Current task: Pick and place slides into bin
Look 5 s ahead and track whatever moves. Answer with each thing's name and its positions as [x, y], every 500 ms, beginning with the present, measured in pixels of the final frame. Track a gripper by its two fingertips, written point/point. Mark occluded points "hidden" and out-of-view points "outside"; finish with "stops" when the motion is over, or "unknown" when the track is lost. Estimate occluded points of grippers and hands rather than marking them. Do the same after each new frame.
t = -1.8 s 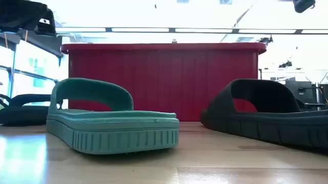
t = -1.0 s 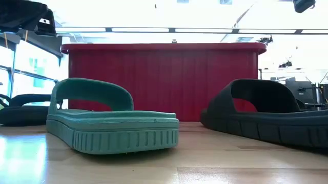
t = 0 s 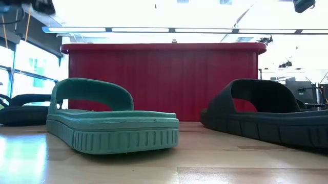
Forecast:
robot's right gripper: outside outside outside outside outside outside outside outside/[325, 63] [302, 114]/[296, 103] [296, 131]/[292, 121] [295, 125]/[295, 124]

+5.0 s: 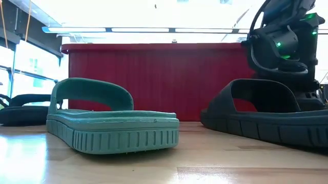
black slide sandal: [288, 111] [291, 87] [262, 76] [233, 65] [210, 56] hidden hidden hidden hidden hidden hidden
black slide sandal: [271, 116] [271, 116] [266, 116] [261, 116] [257, 116] stops
robot's right gripper: [295, 125]/[295, 124] [287, 60]/[287, 61] outside outside [207, 60]/[207, 59] [206, 85]/[206, 85] [203, 87]/[205, 86] [205, 90]/[213, 90] [196, 87]/[204, 88] [177, 67]/[186, 70] outside

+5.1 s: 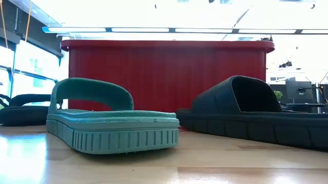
robot's left gripper: outside [26, 66]/[6, 68] [16, 91]/outside [7, 121]/outside [6, 128]/outside outside [9, 95]/[9, 95] [29, 102]/[15, 107] [42, 117]/[30, 128] [44, 88]/[35, 94] [33, 106]/[21, 115]

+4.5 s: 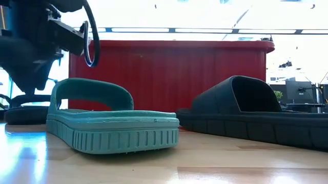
black slide sandal: [31, 111] [30, 108] [29, 105] [42, 92] [108, 35] [150, 0] [167, 45] hidden hidden hidden hidden
robot's left gripper: [44, 88]/[35, 94] [33, 106]/[21, 115] [31, 116]/[24, 122] [17, 85]/[14, 85] outside outside [164, 31]/[164, 31] [186, 63]/[186, 63] [182, 73]/[182, 73] [182, 80]/[181, 81] [193, 32]/[193, 31]

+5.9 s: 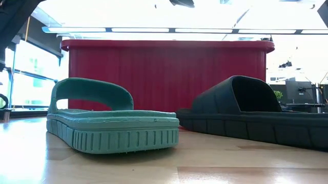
green slide sandal: hidden hidden hidden hidden hidden [231, 0] [181, 1] [146, 43] hidden hidden hidden
robot's left gripper: [194, 4]/[193, 1] [194, 4]/[193, 1] [194, 5]/[193, 1] outside outside outside outside outside outside outside outside
robot's right gripper: outside outside outside outside outside outside outside [148, 35]/[148, 35] [139, 79]/[140, 78] [129, 75]/[135, 74] [126, 62]/[132, 67]

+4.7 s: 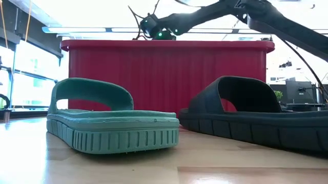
green slide sandal: [110, 119] [110, 119] [110, 119] [110, 119] [111, 117] [103, 115] [98, 61] [117, 3] [156, 11] [165, 55] hidden
robot's right gripper: [129, 71]/[136, 72] [127, 48]/[131, 54] [130, 2]/[128, 13] [123, 59]/[119, 56] [112, 93]/[115, 83] [106, 95]/[109, 93] [98, 57]/[99, 58] outside [171, 1]/[171, 1] [165, 65]/[165, 65] [162, 80]/[165, 80]

